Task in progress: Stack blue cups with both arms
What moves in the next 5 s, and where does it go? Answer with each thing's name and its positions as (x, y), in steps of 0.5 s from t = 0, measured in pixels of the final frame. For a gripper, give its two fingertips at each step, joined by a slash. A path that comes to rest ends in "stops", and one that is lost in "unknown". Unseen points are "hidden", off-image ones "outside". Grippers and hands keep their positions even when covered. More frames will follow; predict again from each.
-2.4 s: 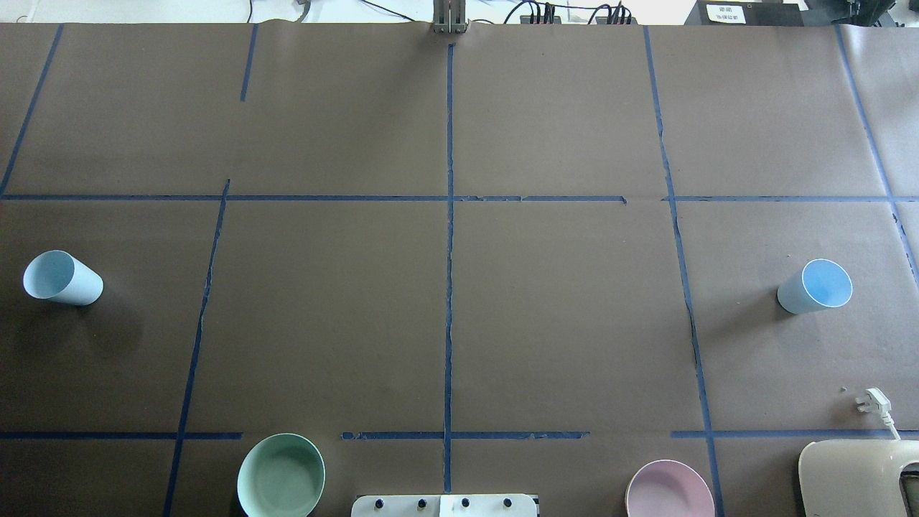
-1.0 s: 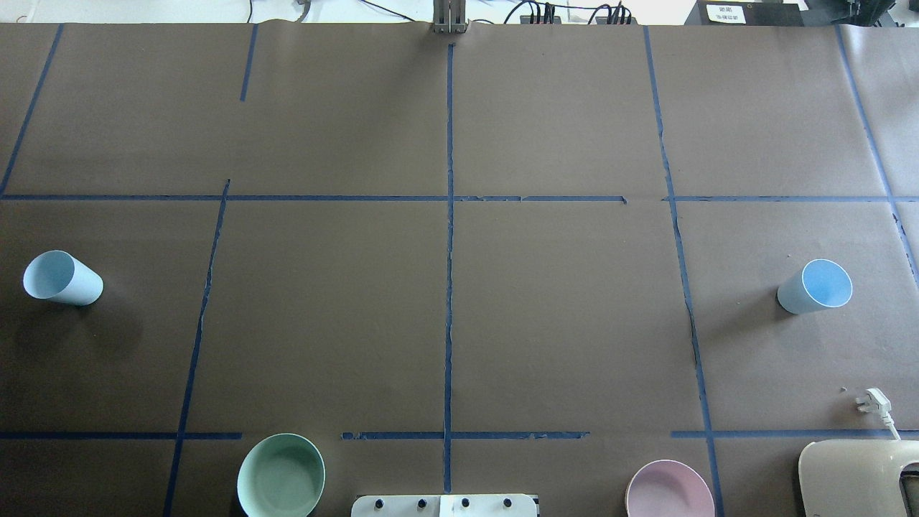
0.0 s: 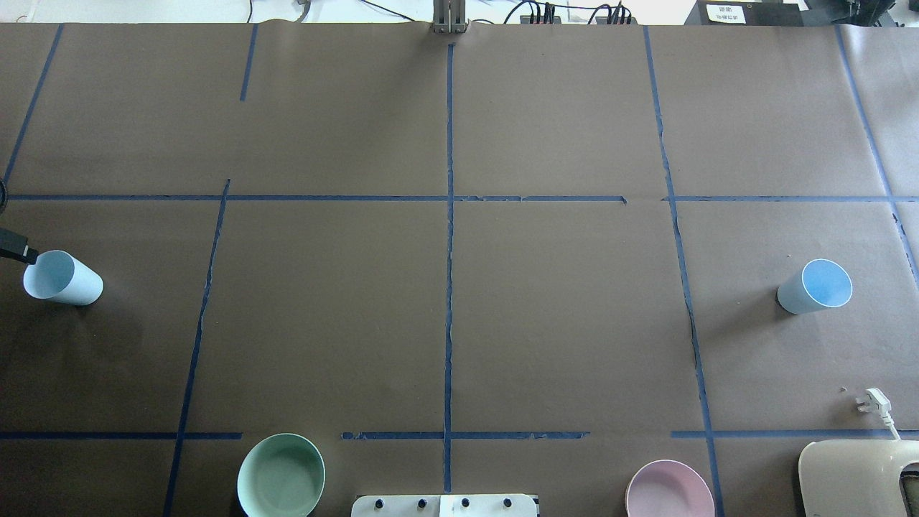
pale blue cup: (63, 279) (63, 279) (63, 279) (82, 268) (204, 257) (370, 257) (449, 248) stops
robot's left gripper: outside/(26, 253) outside/(48, 272) (26, 280)/(44, 280) (64, 263)/(66, 262) (242, 260)/(245, 260) (401, 249)/(403, 249) (424, 252)/(428, 252) (400, 249)/(450, 243) (285, 234)/(344, 236) (18, 178)/(75, 198) outside

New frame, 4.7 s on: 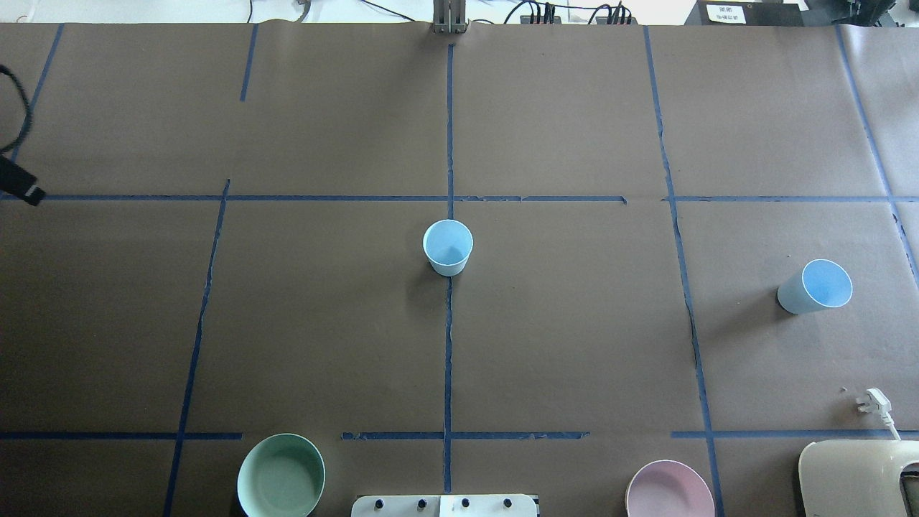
blue cup: (814, 286) (814, 286) (814, 286) (814, 286) (814, 286) (814, 286) (813, 285) (800, 277) (688, 237) (541, 224) (464, 226)
robot's right gripper: outside outside (866, 231)/(917, 225) (818, 253)/(869, 246) (819, 281)/(869, 273) (817, 290)/(864, 282) (831, 288)/(837, 287) (816, 274)/(818, 274) (717, 242)/(719, 242) (563, 228)/(566, 228) (478, 233)/(481, 234)

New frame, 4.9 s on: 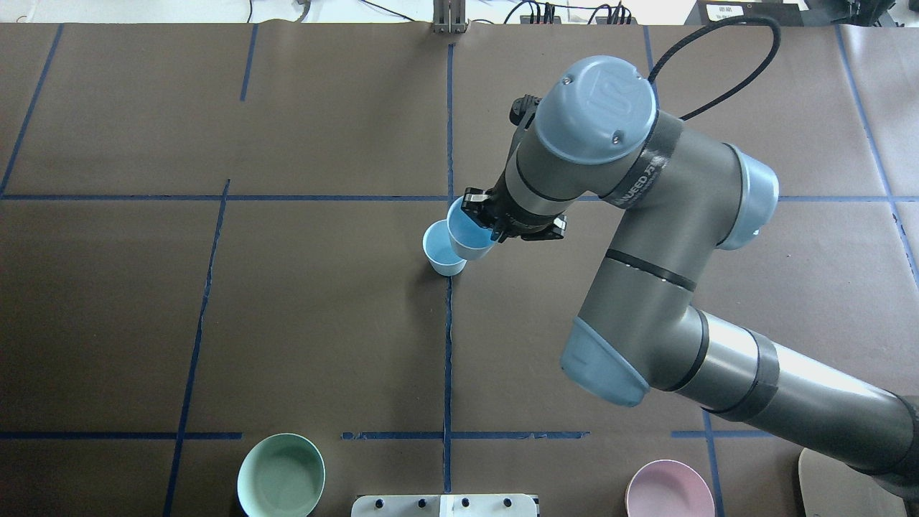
blue cup: (471, 227) (446, 227) (445, 236) (447, 239) stops
robot's right gripper: (490, 233)/(492, 234) (472, 227)/(475, 228) (468, 239)/(471, 240) (457, 239)/(483, 246) (478, 213)/(536, 225) (653, 183)/(710, 180) (880, 231)/outside outside outside stops

